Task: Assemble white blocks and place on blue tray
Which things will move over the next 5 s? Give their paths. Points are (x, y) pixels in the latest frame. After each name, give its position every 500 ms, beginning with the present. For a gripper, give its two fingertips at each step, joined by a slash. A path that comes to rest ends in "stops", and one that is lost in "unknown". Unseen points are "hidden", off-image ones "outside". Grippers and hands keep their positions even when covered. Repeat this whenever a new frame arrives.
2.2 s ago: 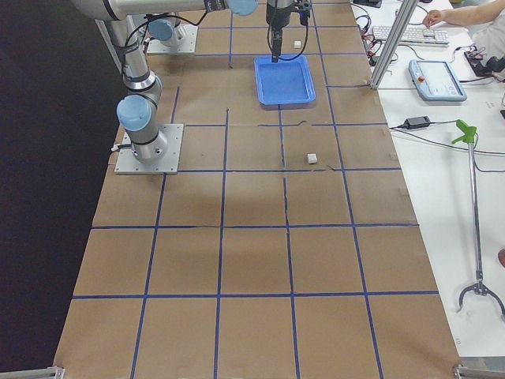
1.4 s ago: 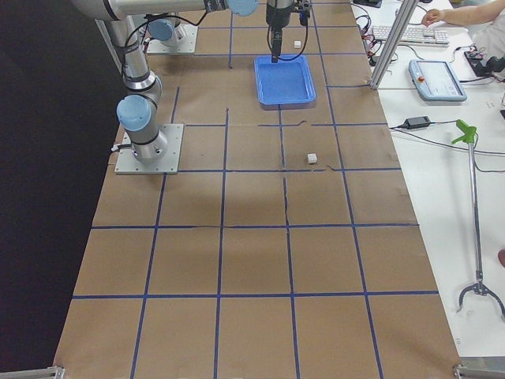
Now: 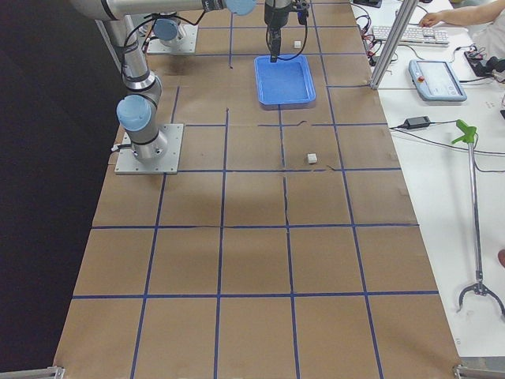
small white block: (297, 44) hidden hidden hidden hidden (297, 44) (292, 54) (282, 70) (280, 75) (278, 77) (277, 79)
robot's left gripper: outside (291, 8)/(293, 17) (297, 28)/(298, 37) (296, 37)/(296, 46) (296, 40)/(296, 46) (299, 39)/(298, 43) (297, 51)/(292, 54) (286, 70)/(280, 71) (279, 76)/(272, 76) stops
robot's right gripper: (272, 45)/(273, 62) (270, 49)/(280, 65) (275, 65)/(296, 75) (289, 100)/(314, 102) (307, 127)/(331, 125) (312, 146)/(334, 143) (308, 154)/(329, 151) (302, 156)/(323, 153) (303, 156)/(318, 154) (307, 156)/(316, 154) (309, 155)/(317, 154)

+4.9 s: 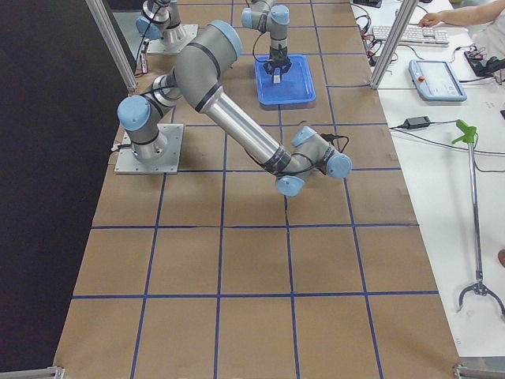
robot's left gripper: (279, 78)/(273, 78) (281, 79)/(272, 79) (286, 65)/(269, 66) (274, 28)/(256, 28) (265, 6)/(247, 6) outside outside outside stops
robot's right gripper: (309, 156)/(317, 154) (312, 149)/(320, 148) (302, 136)/(310, 135) (291, 117)/(299, 117) (288, 101)/(296, 101) (284, 80)/(291, 80) (280, 79)/(287, 79) (280, 83)/(287, 83) (279, 83)/(286, 83) stops

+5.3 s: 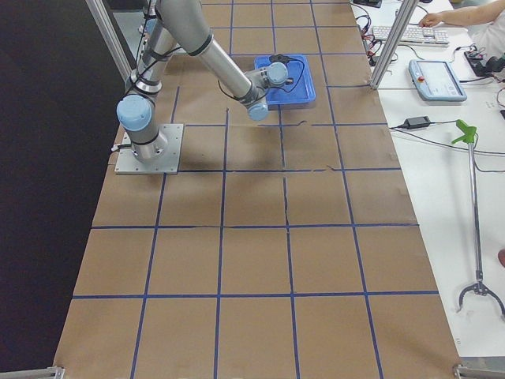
robot's right gripper: (275, 81)/(282, 82) (273, 81)/(279, 81) (272, 80)/(279, 81) (272, 80)/(279, 81) (272, 80)/(279, 81) (273, 80)/(280, 80) (272, 80)/(280, 81) (271, 80)/(282, 80) (275, 72)/(293, 75) (280, 66)/(298, 72) (286, 69)/(303, 80)

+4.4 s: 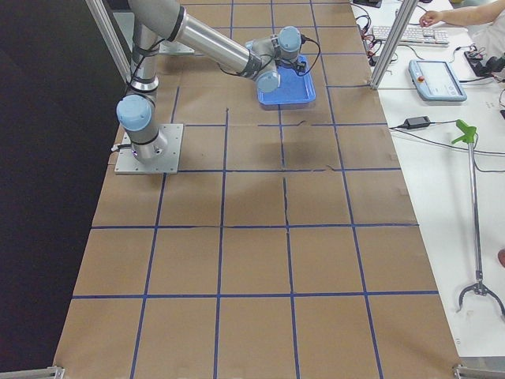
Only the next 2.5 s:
robot's right gripper: (279, 66)/(297, 71) (286, 69)/(304, 79) (285, 63)/(294, 79) (278, 50)/(278, 67) (273, 50)/(272, 66) (273, 48)/(272, 64)

